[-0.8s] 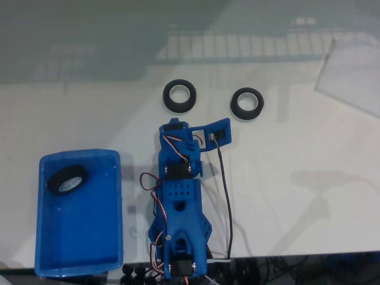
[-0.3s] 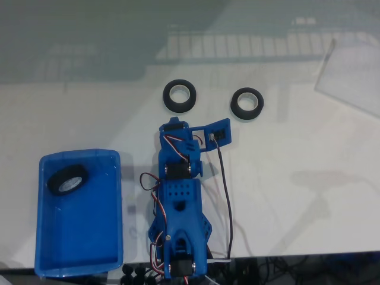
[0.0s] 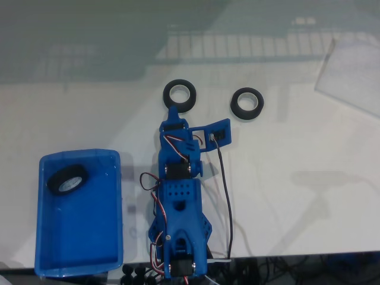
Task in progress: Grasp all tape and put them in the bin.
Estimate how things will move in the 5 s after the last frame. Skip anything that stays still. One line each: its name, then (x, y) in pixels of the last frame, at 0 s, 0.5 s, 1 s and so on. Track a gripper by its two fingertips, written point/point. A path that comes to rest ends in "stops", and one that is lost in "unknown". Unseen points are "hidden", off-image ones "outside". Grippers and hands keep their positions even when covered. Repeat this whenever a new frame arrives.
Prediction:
black tape roll: (179, 96) (179, 96) (179, 96) (179, 96) (179, 96) hidden hidden (92, 136) (67, 203) (69, 209) (71, 213)
gripper: (176, 124)/(176, 112) (179, 124)/(179, 108) (180, 121)/(179, 101) (184, 117)/(183, 98) (185, 117)/(184, 99) (185, 113)/(185, 109) (165, 85)/(165, 81) (92, 148)/(89, 145) (85, 211)/(80, 210) (80, 197)/(63, 190) (131, 108)/(126, 92)

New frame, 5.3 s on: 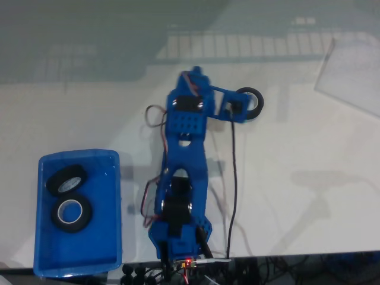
black tape roll: (247, 103) (247, 103) (247, 103) (238, 103) (183, 94) (127, 85) (59, 168) (68, 209) (69, 216) stops
gripper: (191, 90)/(198, 74) (229, 108)/(243, 96) (232, 116)/(244, 105) (232, 115)/(235, 113) (226, 100)/(228, 97) (137, 90)/(138, 86) (72, 193)/(69, 191) (86, 211)/(81, 210) (82, 184)/(57, 171) (154, 88)/(151, 69) (183, 106)/(183, 106)

